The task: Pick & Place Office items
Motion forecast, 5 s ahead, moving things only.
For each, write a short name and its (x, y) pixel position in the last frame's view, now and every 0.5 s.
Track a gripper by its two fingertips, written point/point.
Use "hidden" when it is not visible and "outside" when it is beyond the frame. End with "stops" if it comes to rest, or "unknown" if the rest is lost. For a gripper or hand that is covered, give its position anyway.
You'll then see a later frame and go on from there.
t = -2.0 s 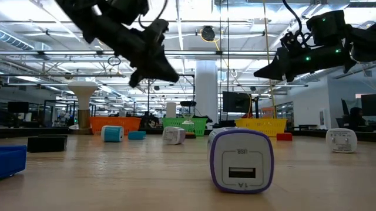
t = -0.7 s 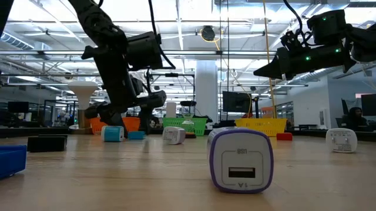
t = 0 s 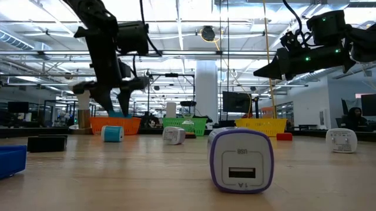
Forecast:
flat teal block: (120, 115) (123, 107) hidden hidden hidden hidden hidden hidden hidden hidden hidden
robot's left gripper: (115, 116)/(126, 115) (122, 109)/(130, 107) (122, 121)/(131, 120) (123, 123)/(132, 121) (125, 129)/(133, 128) (124, 123)/(136, 121) (136, 104)/(144, 103) (167, 88)/(167, 88) (174, 81)/(174, 81) (176, 64)/(176, 64) (171, 75)/(172, 75)
robot's right gripper: (253, 73)/(253, 73) (253, 72)/(253, 72) (253, 70)/(253, 70) (253, 70)/(253, 70) (253, 69)/(253, 69) (253, 69)/(253, 69) (253, 69)/(253, 69) (253, 69)/(253, 69) (253, 70)/(253, 70) (248, 68)/(248, 68) (247, 69)/(247, 69)

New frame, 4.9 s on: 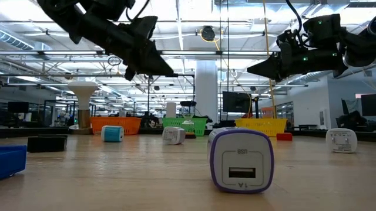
teal and white USB charger: (112, 134) (112, 134) (112, 134) (112, 134) (113, 134) (116, 135) (109, 133) (100, 132) (93, 130) (98, 132) (102, 133)
robot's left gripper: (173, 73)/(173, 72) (155, 90)/(159, 85) (135, 105)/(140, 98) (114, 122)/(117, 122) (112, 132)/(112, 136) (116, 135)/(116, 135) (101, 107)/(105, 103) (88, 114)/(88, 112) (84, 125)/(84, 125) (90, 130)/(90, 130) (102, 121)/(102, 121)

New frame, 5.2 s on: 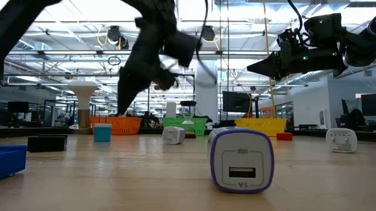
teal and white USB charger: (102, 132) (102, 132) (102, 132) (102, 132) (103, 132) (104, 132) (109, 127) (124, 113) (138, 98) (168, 98) (172, 113)
robot's left gripper: (114, 110)/(114, 110) (118, 101)/(120, 100) (118, 98)/(120, 96) (102, 104)/(115, 98) (97, 120)/(107, 119) (97, 124)/(102, 124) (99, 123)/(103, 123) (101, 123)/(101, 123) (139, 93)/(139, 93) (170, 92)/(170, 92) (174, 108)/(174, 108)
robot's right gripper: (247, 67)/(247, 67) (247, 68)/(247, 68) (247, 64)/(247, 64) (238, 67)/(238, 67) stops

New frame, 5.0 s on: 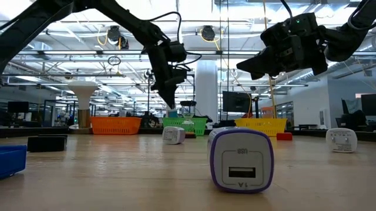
robot's left gripper: (174, 108)/(174, 108) (173, 120)/(173, 120) (170, 121)/(171, 121) (168, 114)/(171, 115) (186, 113)/(186, 113) (186, 114)/(186, 114) (184, 119)/(184, 119) (186, 118)/(186, 118) (188, 103)/(188, 103) (171, 78)/(172, 77) (164, 57)/(164, 56)
robot's right gripper: (237, 65)/(237, 65) (237, 65)/(237, 65) (237, 65)/(237, 65) (237, 65)/(237, 65) (237, 69)/(237, 69) (237, 73)/(237, 73) (237, 73)/(237, 73) (237, 73)/(237, 73) (237, 73)/(237, 73) (235, 76)/(235, 76) (239, 90)/(239, 90)

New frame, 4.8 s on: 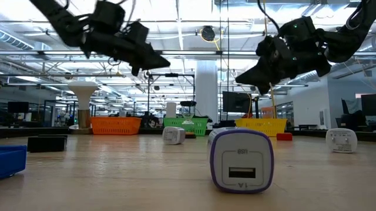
flat red block: (284, 137) (284, 137) (284, 137) (284, 137) (287, 136) (287, 134) (269, 123) (251, 112) (224, 109) (184, 124) (175, 132)
robot's left gripper: (171, 64)/(171, 63) (158, 65)/(158, 65) (157, 74)/(157, 73) stops
robot's right gripper: (235, 79)/(235, 79) (256, 105)/(256, 105) (282, 113)/(285, 114) (278, 135)/(298, 137) (290, 139)/(309, 139) (285, 133)/(308, 133) (282, 138)/(301, 139) (282, 137)/(293, 137) (222, 110)/(228, 111) (182, 135)/(187, 132) (172, 129)/(177, 127)

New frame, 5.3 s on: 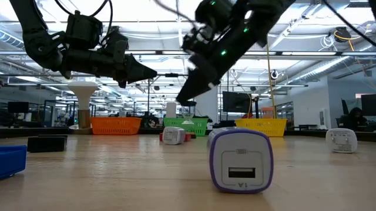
flat red block: (175, 137) (175, 137) (175, 137) (175, 137) (174, 137) (172, 137) (160, 136) (110, 133) (112, 120) (113, 106) (113, 98)
robot's left gripper: (157, 74)/(158, 73) (157, 73)/(158, 72) (167, 70)/(167, 69) (167, 92)/(167, 90) (179, 118)/(181, 118) (179, 136)/(179, 138) (154, 138)/(158, 137) (102, 136)/(112, 136) (92, 137)/(109, 137) (100, 123)/(109, 123) (118, 100)/(126, 99)
robot's right gripper: (178, 101)/(182, 101) (222, 87)/(222, 87) (249, 87)/(249, 88) (250, 86)/(250, 86) (249, 83)/(249, 83) stops

